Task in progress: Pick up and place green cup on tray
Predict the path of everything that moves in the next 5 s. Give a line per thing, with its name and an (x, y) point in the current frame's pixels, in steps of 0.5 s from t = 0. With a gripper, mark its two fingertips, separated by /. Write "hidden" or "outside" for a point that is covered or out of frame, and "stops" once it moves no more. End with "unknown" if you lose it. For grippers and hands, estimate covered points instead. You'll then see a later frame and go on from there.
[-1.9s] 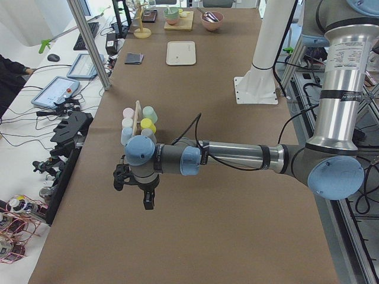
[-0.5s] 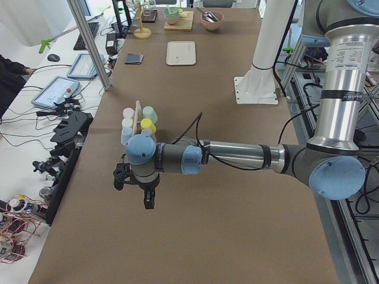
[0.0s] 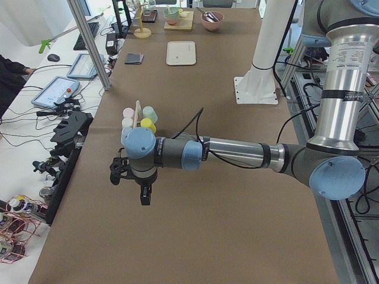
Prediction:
robot's left gripper: (148, 200)/(150, 178) (147, 193)/(150, 171) (149, 176)/(153, 155) (164, 150)/(167, 132) (173, 121)/(178, 107) (178, 97)/(187, 88) (183, 91)/(197, 89) (181, 87)/(195, 94) (174, 88)/(185, 100) (168, 97)/(177, 109) (165, 101)/(172, 113)
robot's right gripper: (191, 8)/(191, 3) (190, 8)/(190, 4) (190, 13)/(189, 9) (184, 24)/(184, 19) (179, 36)/(179, 32) (177, 42)/(178, 38) (178, 43)/(179, 40) stops

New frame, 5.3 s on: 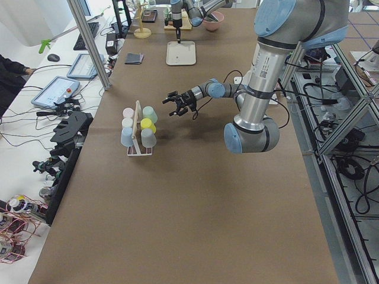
cream tray: (181, 53) (180, 54) (176, 59) (171, 65) (169, 71) (175, 78) (181, 85) (180, 86) (180, 88) (179, 91) (179, 91)
robot's left gripper: (163, 104)/(169, 115) (157, 108)/(162, 119) (153, 110)/(158, 121) (151, 112)/(156, 123) (151, 113)/(155, 123) (149, 113)/(152, 118) (149, 112)/(151, 116) (149, 110)/(153, 121) (147, 111)/(151, 121) (145, 112)/(148, 120) (144, 111)/(147, 118)
robot's right gripper: (179, 44)/(179, 43) (179, 43)/(179, 43) (175, 44)/(175, 44) (169, 49)/(169, 49) (172, 61)/(172, 61) (178, 70)/(178, 70) (179, 72)/(179, 71) (178, 72)/(178, 72) (177, 74)/(177, 74) (178, 75)/(178, 74) (175, 71)/(175, 65)

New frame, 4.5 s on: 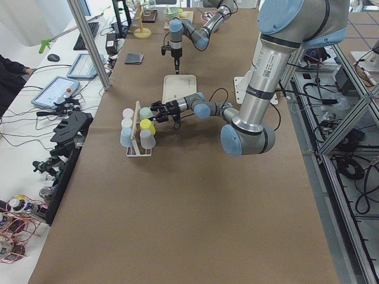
green cup: (147, 115) (146, 113) (145, 111) (148, 110) (150, 109) (152, 106) (154, 99) (152, 87) (151, 75) (149, 63) (159, 63)
robot's left gripper: (145, 112)/(148, 120) (144, 111)/(147, 118) (144, 107)/(147, 115) (146, 105)/(148, 113) (149, 104)/(151, 112) (153, 99)/(154, 107) (154, 93)/(154, 102) (151, 76)/(150, 86) (146, 48)/(145, 59) (148, 59)/(152, 69) (157, 63)/(164, 66)
robot's right gripper: (178, 75)/(178, 74) (174, 70)/(175, 64) (167, 45)/(167, 40) (177, 21)/(176, 15) (191, 11)/(190, 5) (196, 6)/(195, 1) stops

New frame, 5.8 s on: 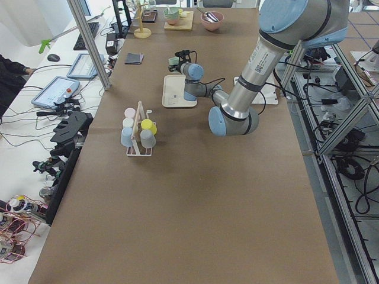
green cup: (174, 63) (177, 68) (180, 73) (181, 76) (179, 77) (177, 78) (179, 82) (181, 86) stops
robot's left gripper: (172, 68)/(181, 66) (179, 77)/(187, 74) (180, 77)/(189, 75) (179, 78)/(188, 75) (176, 81)/(184, 78) (175, 81)/(184, 78) (175, 82)/(185, 79) (175, 84)/(187, 80) (176, 82)/(188, 78) (174, 69)/(187, 65) (159, 50)/(171, 46)

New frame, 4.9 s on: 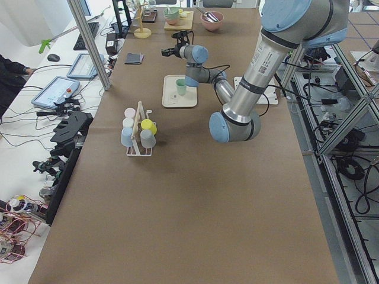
robot's left gripper: (162, 51)/(174, 47) (133, 58)/(145, 54) (108, 92)/(120, 83) (118, 146)/(124, 127) (146, 192)/(148, 170) (158, 206)/(158, 184) (160, 208)/(159, 186) stops

